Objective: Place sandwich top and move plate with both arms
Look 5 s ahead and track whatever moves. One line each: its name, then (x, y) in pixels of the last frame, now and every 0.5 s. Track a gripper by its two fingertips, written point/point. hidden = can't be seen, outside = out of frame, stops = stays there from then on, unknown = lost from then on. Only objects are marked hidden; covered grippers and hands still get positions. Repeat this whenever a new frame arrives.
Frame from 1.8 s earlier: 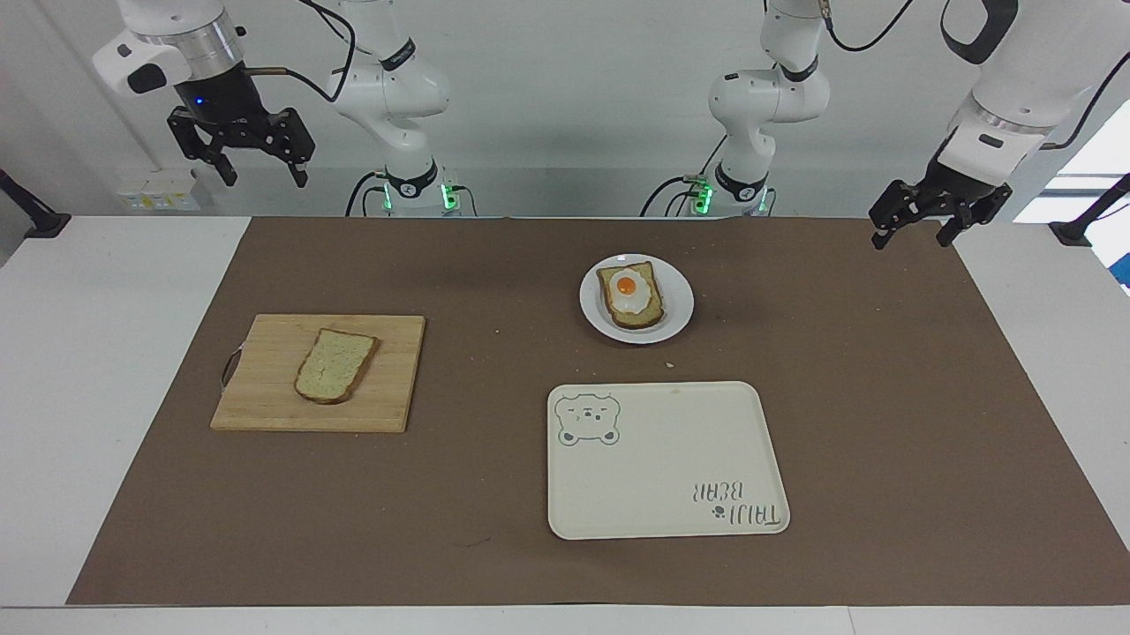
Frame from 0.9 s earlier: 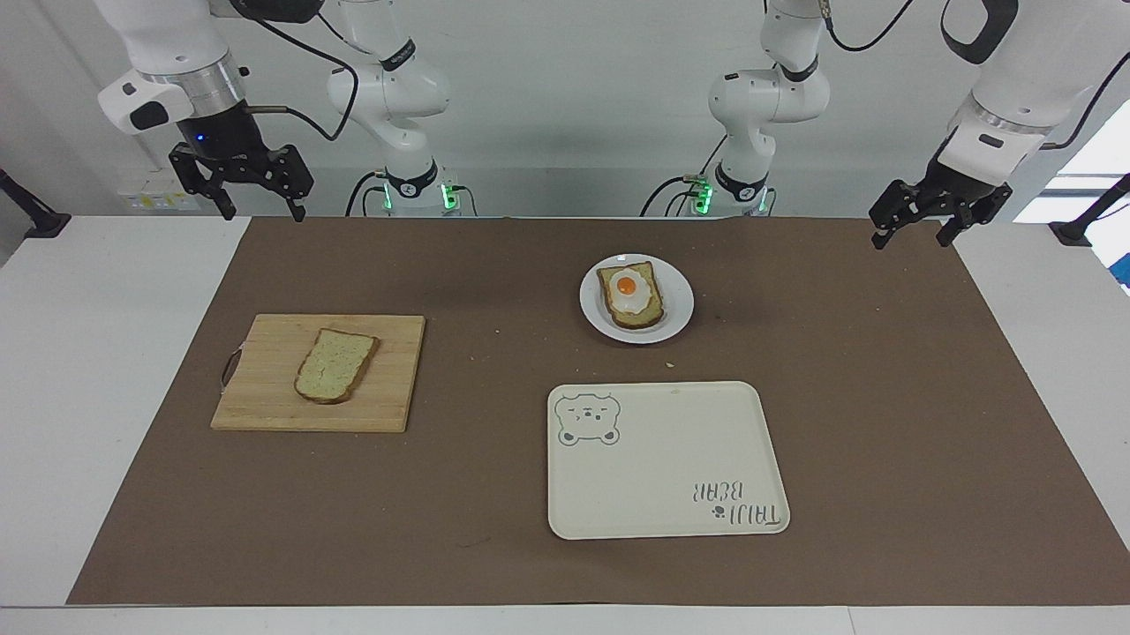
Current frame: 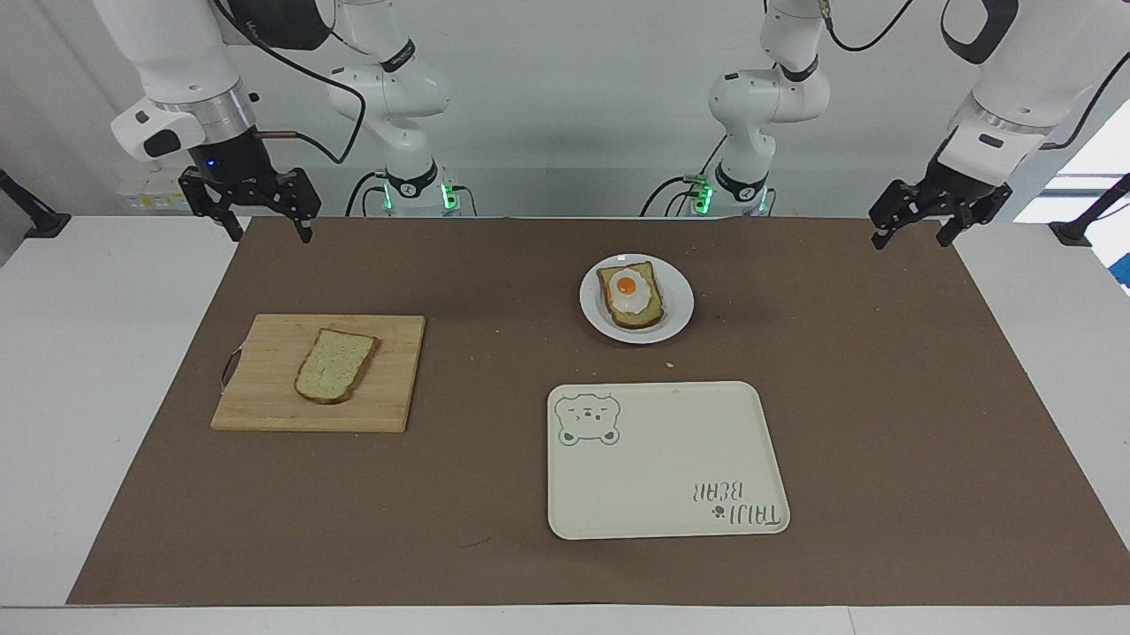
plain bread slice: (335, 365) (335, 365) (335, 365) (335, 365) (335, 365) (335, 365) (335, 365) (335, 365) (335, 365) (334, 367) (357, 352)
robot's left gripper: (881, 244)/(940, 241) (881, 244)/(940, 241) (881, 244)/(940, 241) (881, 244)/(940, 241) (881, 244)/(940, 241) (881, 244)/(940, 241) (881, 244)/(940, 241) (877, 241)/(936, 238) (858, 242)/(907, 250) (801, 262)/(840, 282) (768, 272)/(798, 296)
robot's right gripper: (240, 237)/(305, 238) (241, 237)/(306, 238) (241, 237)/(306, 239) (242, 238)/(306, 240) (241, 239)/(305, 241) (253, 293)/(311, 296) (274, 351)/(322, 354) (287, 360)/(332, 362) (305, 364)/(324, 365) (309, 365)/(312, 365) (327, 351)/(331, 351)

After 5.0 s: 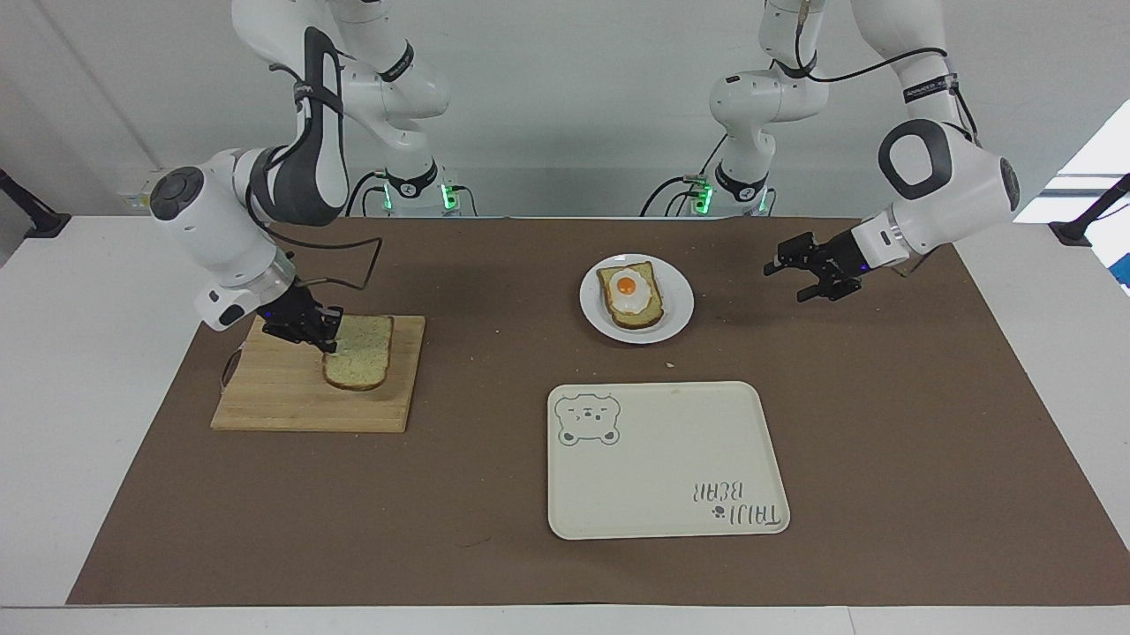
plain bread slice: (358, 351) (483, 324) (601, 304) (640, 297) (641, 298) (641, 298) (641, 298) (641, 298) (635, 296) (633, 297) (647, 312)
robot's left gripper: (767, 273)/(798, 297) (772, 274)/(802, 297) (776, 275)/(805, 297) (779, 275)/(808, 297) (779, 275)/(808, 297) (765, 280)/(792, 298) (709, 291)/(733, 304) (676, 290)/(692, 298) (666, 289)/(671, 292) (664, 287)/(667, 289) (688, 299)/(690, 301)
robot's right gripper: (330, 349)/(333, 348) (451, 326)/(455, 326) (580, 311)/(583, 310) (624, 296)/(627, 295) (584, 318)/(609, 314) (455, 309)/(509, 306) (356, 249)/(412, 252) (274, 228)/(332, 229) (231, 196)/(294, 203) (246, 198)/(308, 205) (248, 206)/(312, 211)

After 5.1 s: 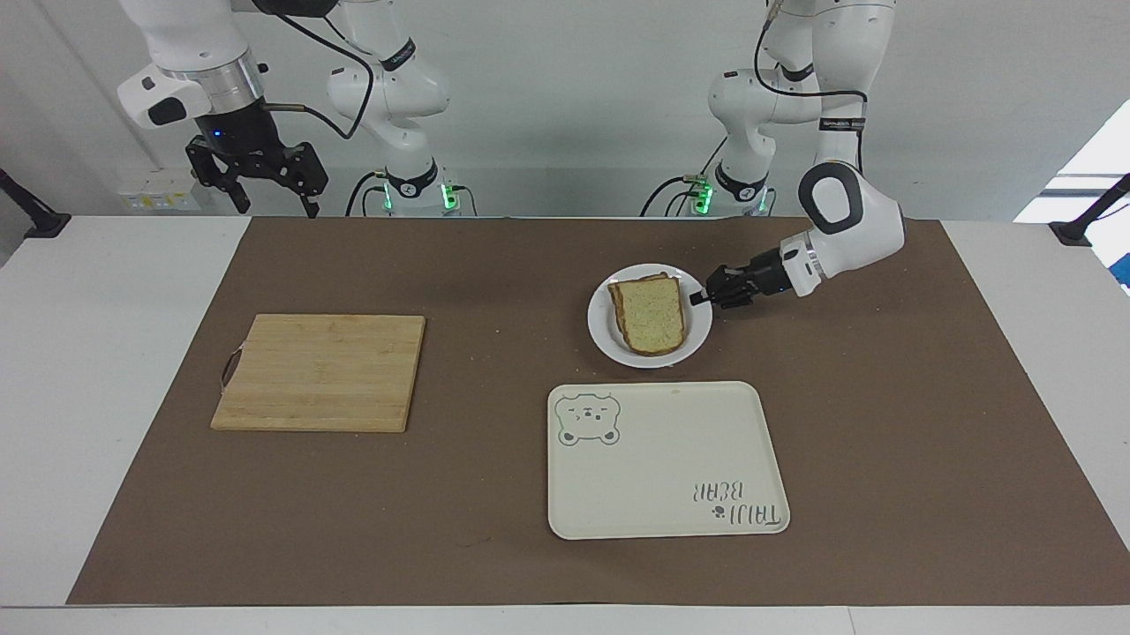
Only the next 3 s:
plain bread slice: (652, 316) (668, 356) (685, 410) (675, 431) (671, 441) stops
white round plate: (650, 316) (664, 356) (681, 410) (669, 431) (664, 441) stops
sandwich base bread slice: (643, 310) (657, 350) (674, 403) (662, 425) (657, 436) stops
robot's left gripper: (693, 304)/(695, 305) (711, 340)/(713, 341) (728, 389)/(730, 390) (711, 420)/(714, 421) (731, 416)/(756, 424) (785, 366)/(829, 369) (847, 273)/(906, 271)

